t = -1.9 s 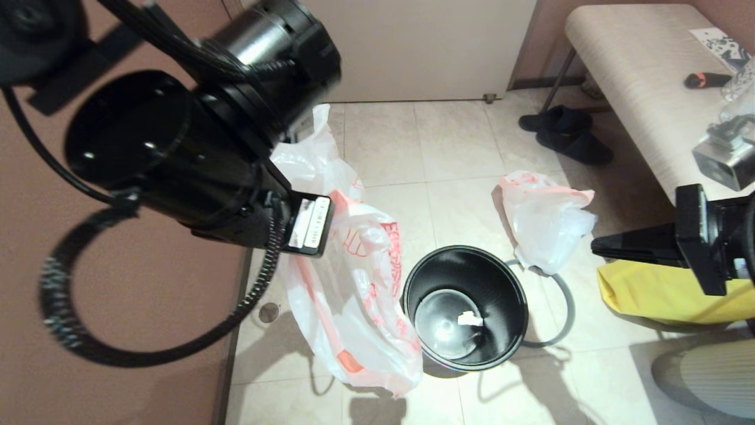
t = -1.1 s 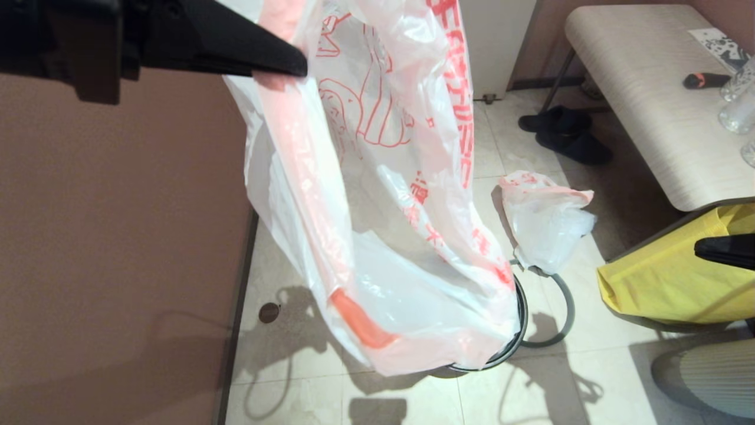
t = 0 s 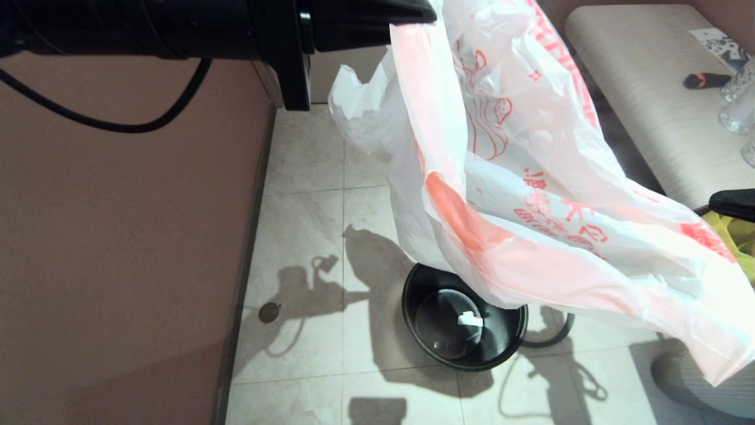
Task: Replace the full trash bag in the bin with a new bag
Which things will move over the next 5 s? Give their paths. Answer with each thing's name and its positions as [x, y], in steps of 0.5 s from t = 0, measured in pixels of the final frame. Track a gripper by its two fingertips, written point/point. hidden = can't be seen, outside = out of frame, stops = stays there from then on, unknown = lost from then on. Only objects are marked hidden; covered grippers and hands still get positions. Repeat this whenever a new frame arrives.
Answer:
white plastic bag with red print: [531, 179] [504, 226] [532, 257] [561, 285] [537, 317] [530, 338] [514, 336] [498, 333] [499, 329] [498, 327] [496, 322]
robot's left gripper: [432, 24]/[433, 21] [463, 127]/[464, 126] [555, 176]/[557, 174] [549, 195]/[550, 193] [506, 253]/[507, 252] [563, 300]/[565, 300] [529, 286]/[530, 285] [483, 270]/[484, 269] [481, 259]/[483, 257] [456, 255]/[485, 232] [392, 266]/[419, 243]
robot's right gripper: [713, 196]/[714, 197] outside outside outside outside outside outside [669, 275]/[670, 277] [581, 297]/[583, 297] [554, 305]/[555, 306] [574, 327]/[575, 328]

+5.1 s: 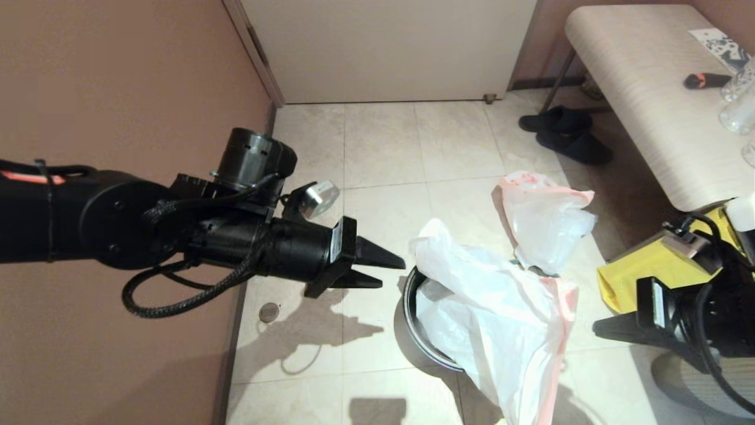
white plastic bag with red print: [495, 320] [495, 320] [495, 320] [489, 320] [481, 320] [476, 321] [474, 324] [474, 327] [476, 334] stops
robot's left gripper: [378, 280]/[400, 265] [321, 349]/[322, 349] [300, 343]/[301, 343] [296, 345]/[297, 345] [296, 344]/[296, 344] [302, 340]/[303, 339] [303, 344]/[304, 343] [304, 345]/[305, 345] stops
robot's right gripper: [595, 324]/[596, 325] [628, 359]/[629, 360] [576, 370]/[577, 371] [513, 338]/[514, 339] [486, 305]/[487, 306] [447, 295]/[448, 295] [478, 303]/[478, 304] [488, 356]/[489, 356] [499, 384]/[500, 383] [529, 386]/[530, 385] [537, 417]/[538, 416]

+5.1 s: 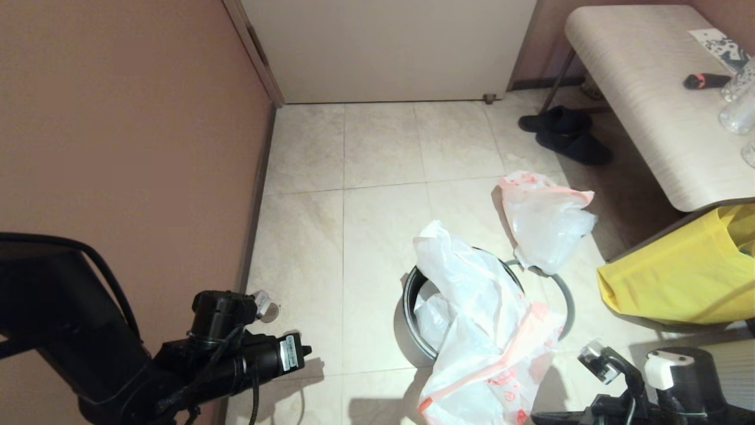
robot's right gripper: [536, 420]/[537, 419] outside [492, 368]/[492, 367] [452, 307]/[452, 307] [437, 291]/[438, 290] [454, 275]/[455, 275] [451, 296]/[451, 296] [448, 316]/[448, 315] [453, 330]/[453, 330] [453, 319]/[454, 318] [493, 333]/[494, 332]

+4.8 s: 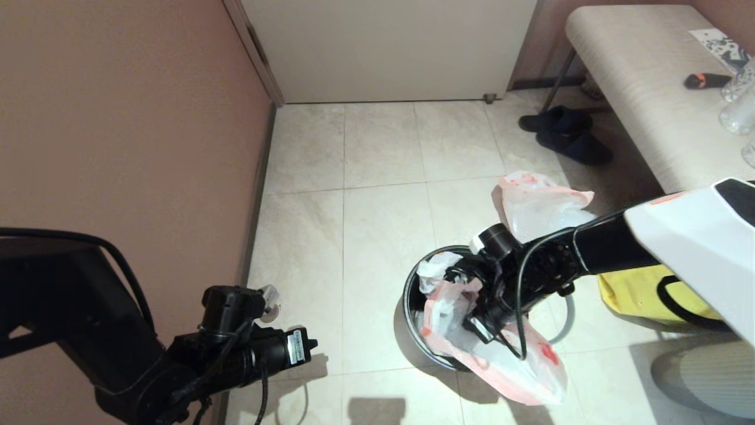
robot's left gripper: [312, 343]/[312, 342] [312, 344]/[313, 344] [312, 344]/[313, 344] [314, 346]/[315, 345] [318, 354]/[318, 354] stops
robot's right gripper: [475, 325]/[475, 325] [514, 338]/[514, 337] [534, 366]/[535, 365] [534, 352]/[539, 349] [546, 350]/[573, 344] [518, 351]/[547, 348] [519, 358]/[520, 358] [536, 362]/[537, 362] [526, 358]/[527, 358] [524, 349]/[525, 349] [520, 346]/[542, 343]

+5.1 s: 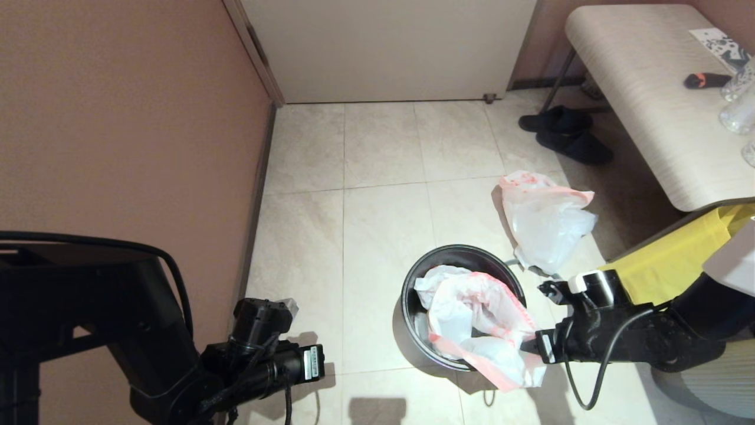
robot's right gripper: [523, 345]/[550, 341] [543, 347]/[579, 337] [522, 316]/[562, 317] [511, 326]/[566, 327] [487, 324]/[542, 339] [505, 332]/[523, 338] [507, 341]/[509, 342] [500, 327]/[534, 342] [488, 330]/[531, 351] [492, 334]/[529, 352] [506, 342]/[512, 346]

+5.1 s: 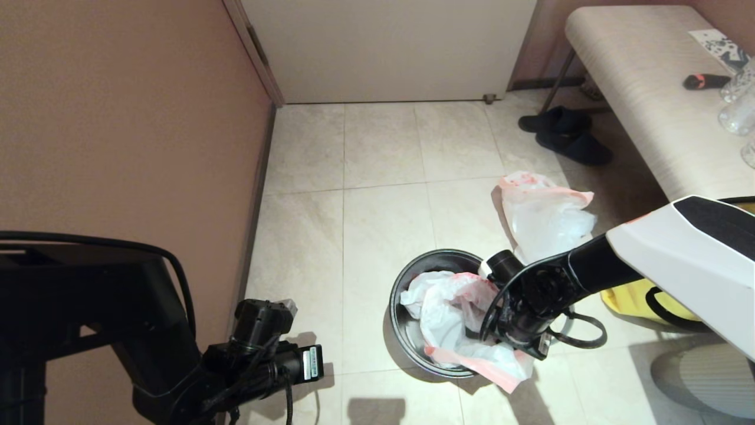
white plastic bag with red print: [467, 326] [452, 308] [432, 273] [430, 276] [426, 281] stops
black round trash bin: [451, 314] [435, 299] [413, 265] [410, 267] [401, 270] stops
robot's left gripper: [317, 357]/[318, 357] [316, 350]/[317, 350] [316, 315]/[317, 315] [362, 250]/[363, 250] [398, 262]/[398, 261] [371, 284]/[393, 280] [364, 264]/[396, 260] [386, 276]/[428, 267] [379, 303]/[426, 289] [398, 309]/[440, 286] [420, 299]/[421, 298]
robot's right gripper: [505, 342]/[511, 345] [485, 316]/[491, 319] [466, 276]/[471, 279] [460, 288]/[465, 290] [453, 290]/[458, 292] [457, 290]/[462, 292] [454, 292]/[459, 295] stops

